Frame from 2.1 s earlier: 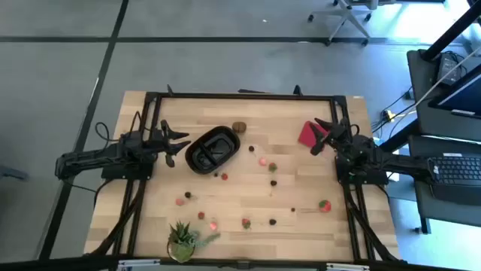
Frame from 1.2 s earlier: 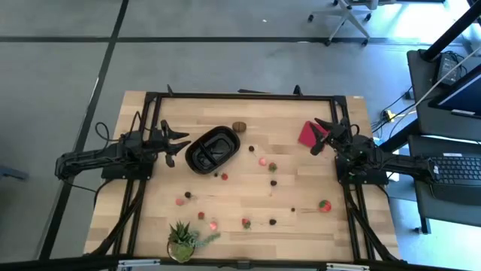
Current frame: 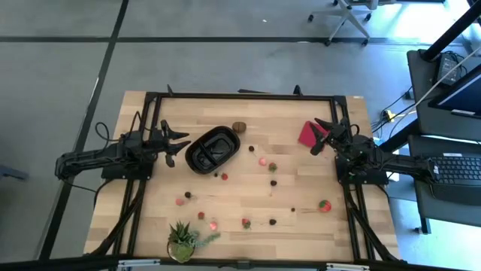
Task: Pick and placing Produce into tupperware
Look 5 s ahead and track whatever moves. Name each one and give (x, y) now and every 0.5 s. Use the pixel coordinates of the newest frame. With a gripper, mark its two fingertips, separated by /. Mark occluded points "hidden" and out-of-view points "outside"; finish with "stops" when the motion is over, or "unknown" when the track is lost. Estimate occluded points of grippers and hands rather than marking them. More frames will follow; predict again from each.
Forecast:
robot's left gripper: (190, 135)/(191, 141) (190, 135)/(191, 141) (190, 135)/(191, 141) (190, 135)/(191, 141) (189, 135)/(191, 141) (189, 133)/(190, 139) (188, 129)/(191, 143) (190, 137)/(191, 151) (188, 146)/(185, 160) (198, 149)/(195, 161) (197, 160)/(194, 172)

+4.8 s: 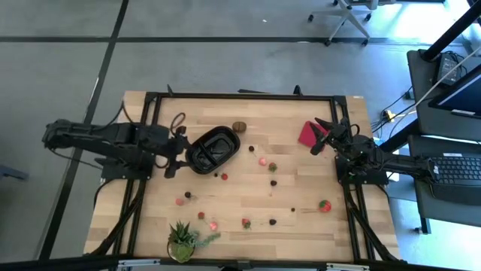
robot's left gripper: (199, 153)/(196, 165) (197, 168)/(195, 179) (195, 180)/(195, 192) (192, 185)/(192, 197) (192, 186)/(192, 197) (191, 186)/(191, 198) (192, 188)/(192, 199) (189, 190)/(190, 201) (189, 191)/(189, 201) (188, 191)/(188, 197) (190, 190)/(190, 195)

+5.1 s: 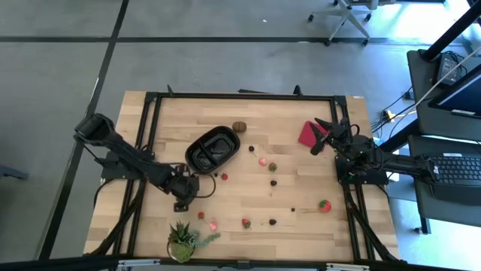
robot's left gripper: (191, 189)/(191, 194) (194, 175)/(195, 180) (198, 155)/(200, 160) (198, 159)/(200, 166) (197, 166)/(199, 173) (198, 165)/(201, 174) (202, 182)/(201, 193) (205, 187)/(202, 199) (195, 194)/(195, 204) (184, 192)/(187, 200) (183, 192)/(188, 201)

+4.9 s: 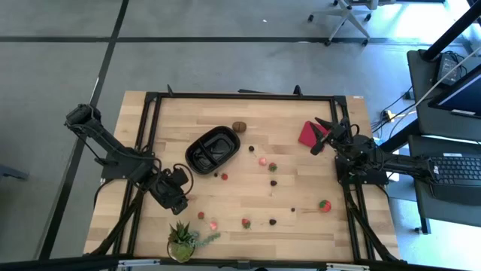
robot's left gripper: (184, 192)/(188, 200) (188, 195)/(193, 206) (185, 190)/(191, 201) (175, 198)/(183, 207) (174, 197)/(182, 206) (174, 195)/(181, 203) (177, 196)/(182, 201) (176, 199)/(179, 202) (183, 191)/(184, 193) (202, 178)/(202, 181) (216, 144)/(217, 147)

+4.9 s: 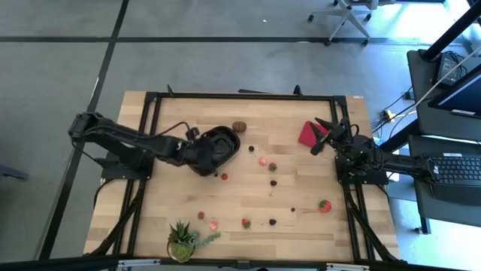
robot's left gripper: (213, 146)/(215, 149) (214, 137)/(217, 142) (212, 132)/(217, 140) (212, 134)/(218, 145) (218, 157)/(218, 170) (210, 191)/(207, 203) (206, 203)/(202, 216) (205, 211)/(201, 224) (205, 209)/(201, 221) (204, 210)/(203, 216) (203, 207)/(202, 211)

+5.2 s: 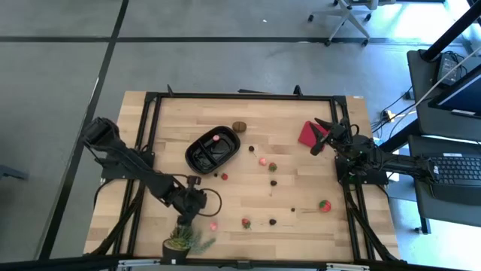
robot's left gripper: (202, 202)/(201, 205) (207, 163)/(208, 167) (208, 150)/(209, 154) (207, 147)/(209, 150) (208, 143)/(210, 146) (208, 135)/(212, 139) (213, 132)/(216, 135) (206, 149)/(207, 151) (202, 176)/(202, 177) (204, 183)/(204, 184) (204, 181)/(202, 190)

